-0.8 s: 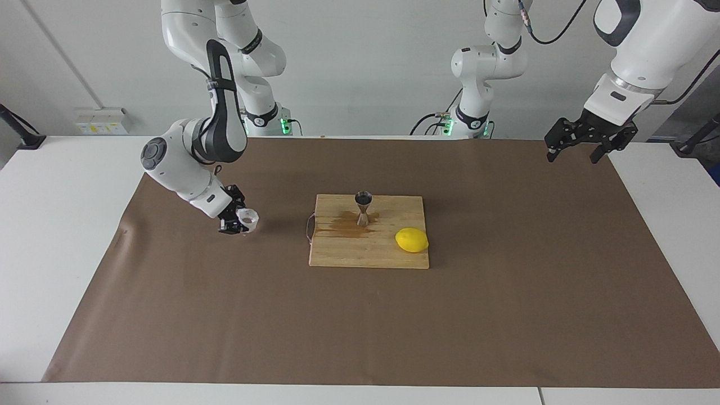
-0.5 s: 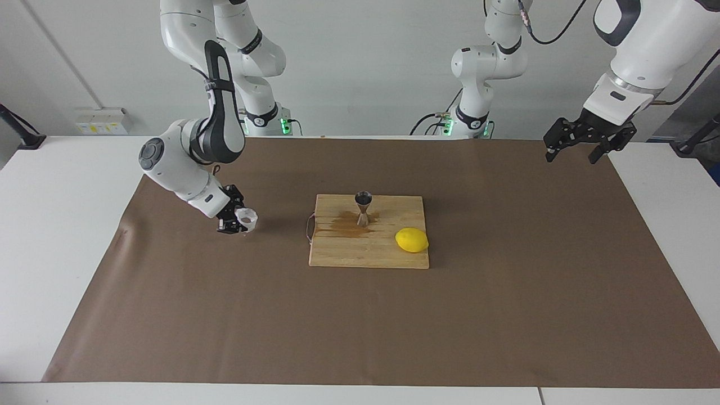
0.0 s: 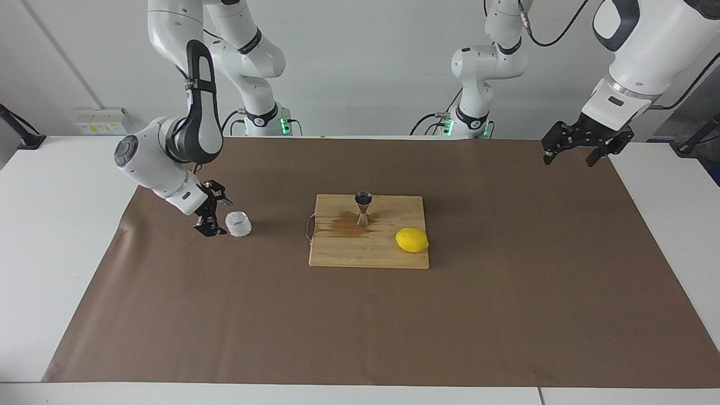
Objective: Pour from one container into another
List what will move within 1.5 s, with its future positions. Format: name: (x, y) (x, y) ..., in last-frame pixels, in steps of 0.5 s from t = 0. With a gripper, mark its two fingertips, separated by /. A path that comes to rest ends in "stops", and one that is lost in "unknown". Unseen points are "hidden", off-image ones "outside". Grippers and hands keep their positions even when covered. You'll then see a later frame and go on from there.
robot's right gripper: (224, 232)/(229, 206) (195, 221)/(207, 195) (182, 206)/(212, 185) (191, 190)/(230, 181)

